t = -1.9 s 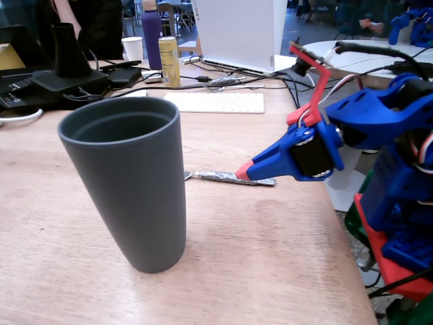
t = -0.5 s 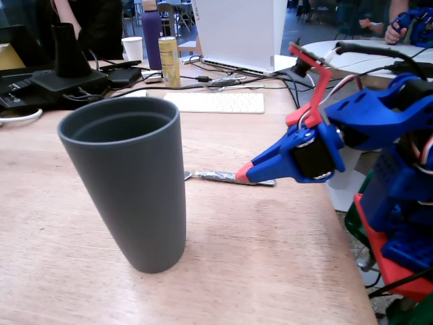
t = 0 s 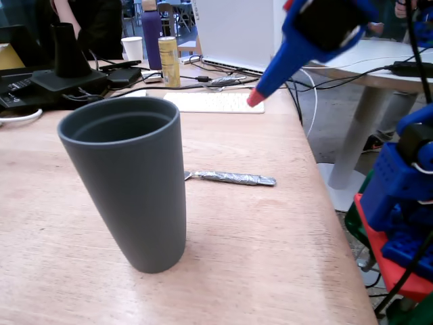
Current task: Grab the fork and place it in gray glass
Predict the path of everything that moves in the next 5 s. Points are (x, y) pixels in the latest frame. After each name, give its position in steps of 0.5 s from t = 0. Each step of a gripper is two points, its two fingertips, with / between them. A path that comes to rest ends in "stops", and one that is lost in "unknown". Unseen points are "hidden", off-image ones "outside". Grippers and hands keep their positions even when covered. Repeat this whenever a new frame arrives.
silver fork with taped handle: (221, 177) (221, 177) (221, 177) (221, 177) (221, 177) (221, 177) (221, 177) (221, 177) (227, 170) (234, 163) (244, 148)
gripper: (249, 105)/(249, 105) (260, 92)/(260, 92) (247, 101)/(247, 101) (203, 134)/(203, 134) (195, 162)/(195, 162) (196, 164)/(201, 149) (212, 177)/(216, 161) (220, 181)/(223, 166) (219, 182)/(220, 179) (218, 178)/(218, 175) (251, 156)/(252, 153)

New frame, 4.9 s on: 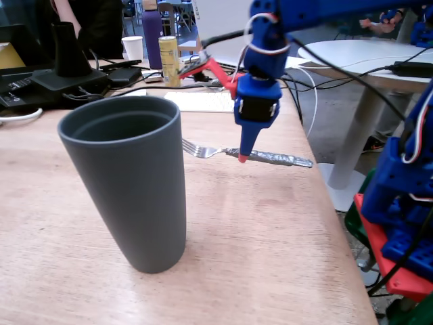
silver fork with taped handle: (247, 155) (233, 122) (220, 88) (176, 56) (125, 25) (88, 34) (78, 108) (81, 159) (86, 165) stops
gray glass: (131, 183) (131, 183) (131, 183) (131, 183) (131, 183) (131, 183) (128, 185) (124, 187) (127, 185) stops
gripper: (240, 157)/(240, 154) (235, 129)/(236, 125) (222, 98)/(224, 94) (202, 85)/(203, 81) outside outside (85, 122)/(88, 116) (82, 122)/(95, 94) (146, 50)/(150, 32) (199, 81)/(203, 63) (220, 168)/(223, 155)

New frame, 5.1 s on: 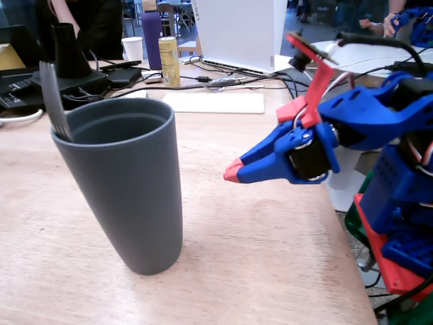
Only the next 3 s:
gripper: (225, 174)/(225, 173) (238, 187)/(238, 187) stops

